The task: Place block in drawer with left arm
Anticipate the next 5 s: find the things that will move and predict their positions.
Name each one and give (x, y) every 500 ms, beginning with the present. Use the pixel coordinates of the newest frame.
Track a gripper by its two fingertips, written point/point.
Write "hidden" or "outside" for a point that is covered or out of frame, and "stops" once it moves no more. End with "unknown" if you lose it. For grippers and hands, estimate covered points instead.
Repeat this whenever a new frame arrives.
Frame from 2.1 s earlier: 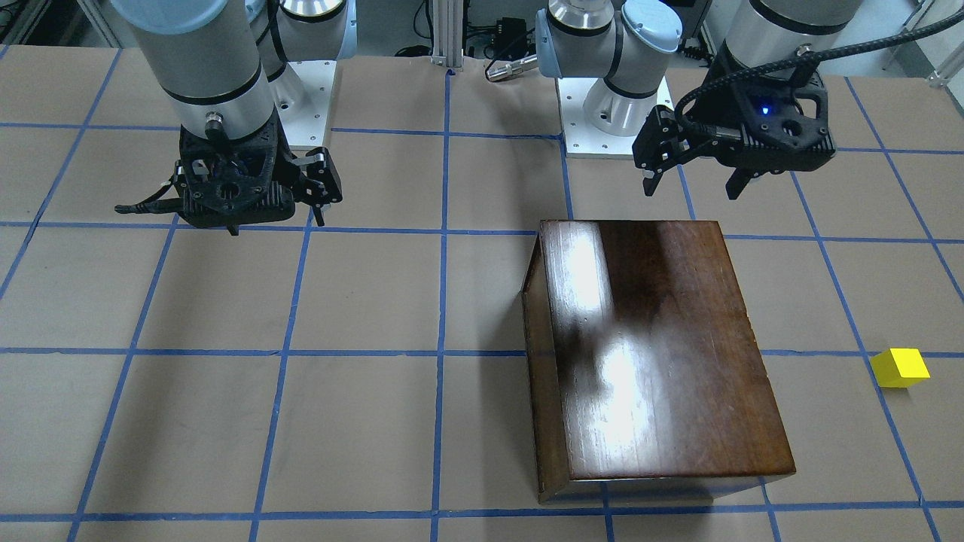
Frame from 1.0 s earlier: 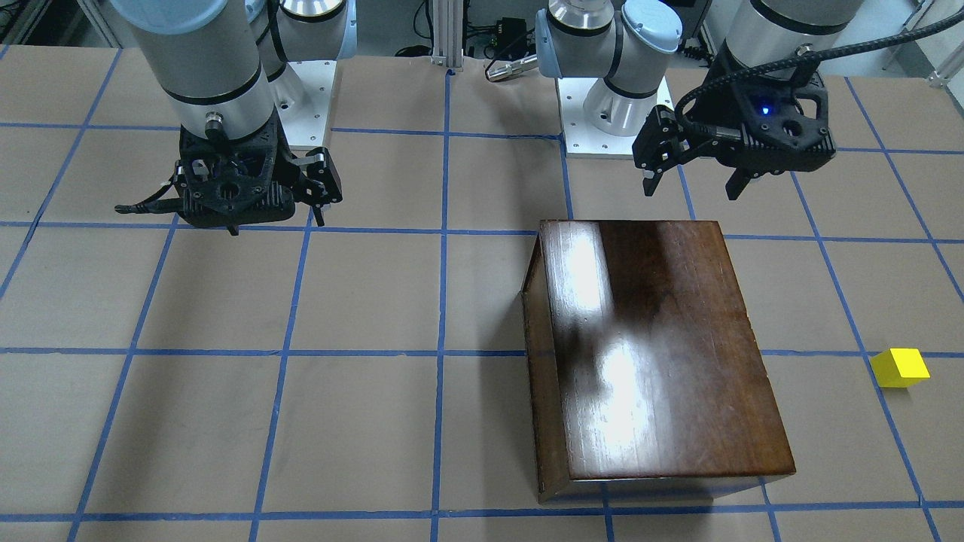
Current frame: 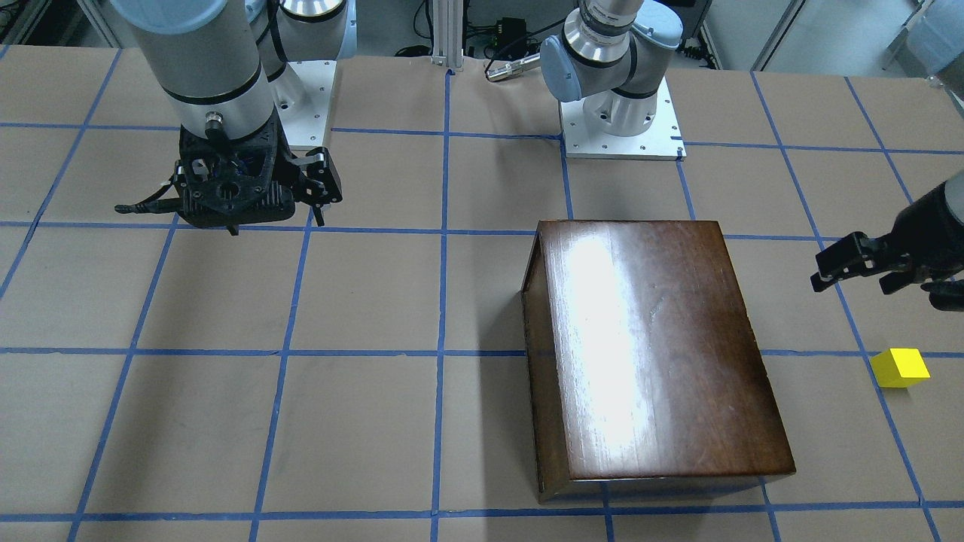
light wooden drawer with dark front: hidden hidden hidden hidden (671, 349) (680, 349) (708, 349) (735, 349) (752, 349) stops
robot's left gripper: (876, 286)/(812, 284) (856, 326)/(804, 324) (801, 341)/(760, 336) (784, 347)/(746, 343) (780, 351)/(742, 347) (791, 354)/(753, 350) (812, 352)/(775, 347) (839, 347)/(804, 342) (854, 345)/(819, 341) (879, 332)/(840, 328) (910, 288)/(865, 284)

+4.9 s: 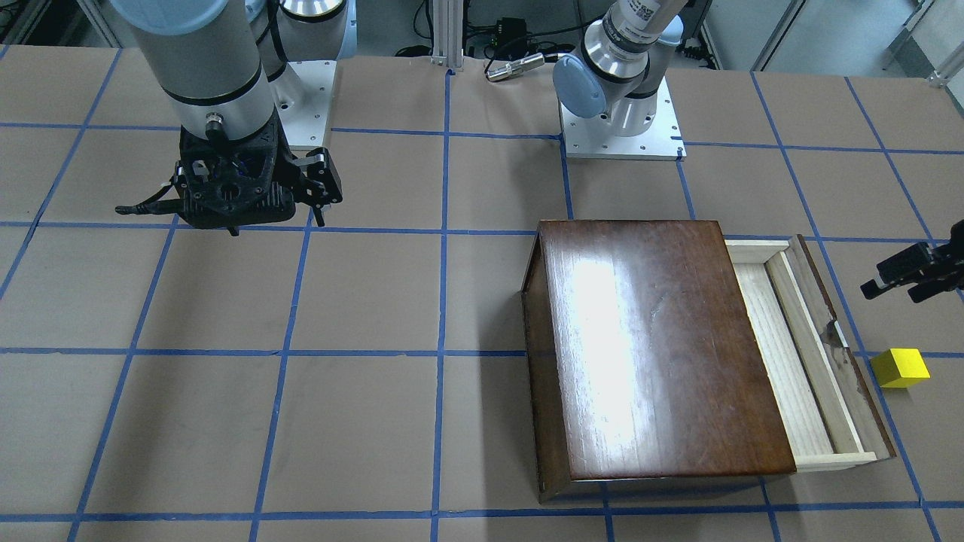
robot's left gripper: (907, 298)/(863, 295) (918, 232)/(865, 225) (867, 205)/(804, 200) (766, 222)/(695, 222) (718, 222)/(645, 221) (717, 219)/(644, 218) (721, 218)/(647, 217) (810, 235)/(736, 227) (905, 256)/(834, 232) (944, 292)/(887, 250) (948, 341)/(910, 290)

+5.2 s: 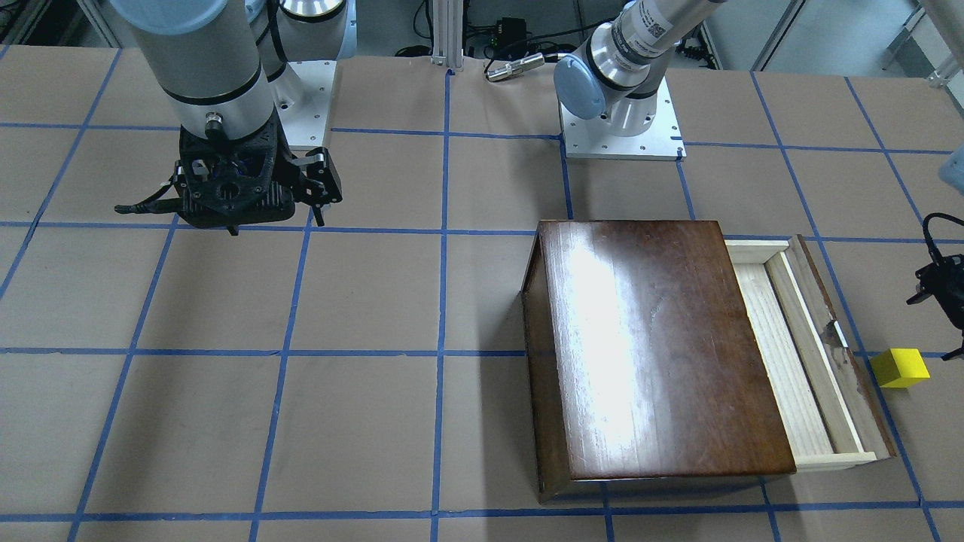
yellow block: (899, 367) (899, 367) (899, 367) (899, 361) (906, 334) (898, 314) (839, 319) (779, 324) stops
robot's left gripper: (944, 357)/(912, 306) (922, 376)/(898, 327) (908, 386)/(886, 338) (905, 384)/(893, 356) (926, 358)/(910, 328) (908, 333)/(887, 300) (828, 344)/(811, 309) (779, 344)/(766, 310) (803, 345)/(775, 288) (826, 268)/(781, 210) (792, 231)/(726, 190)

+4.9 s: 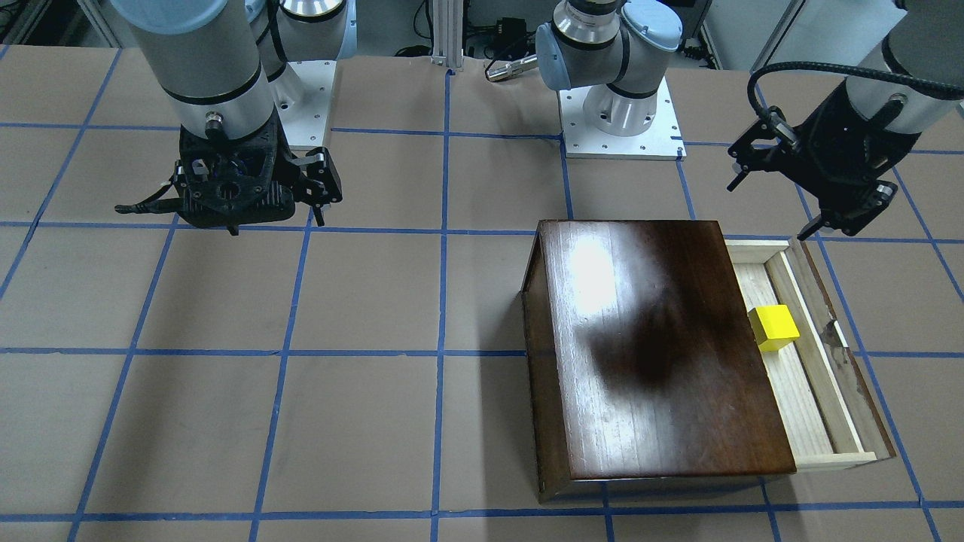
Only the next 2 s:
robot's left gripper: (798, 234)/(734, 189) (736, 229)/(662, 207) (702, 226)/(627, 221) stops

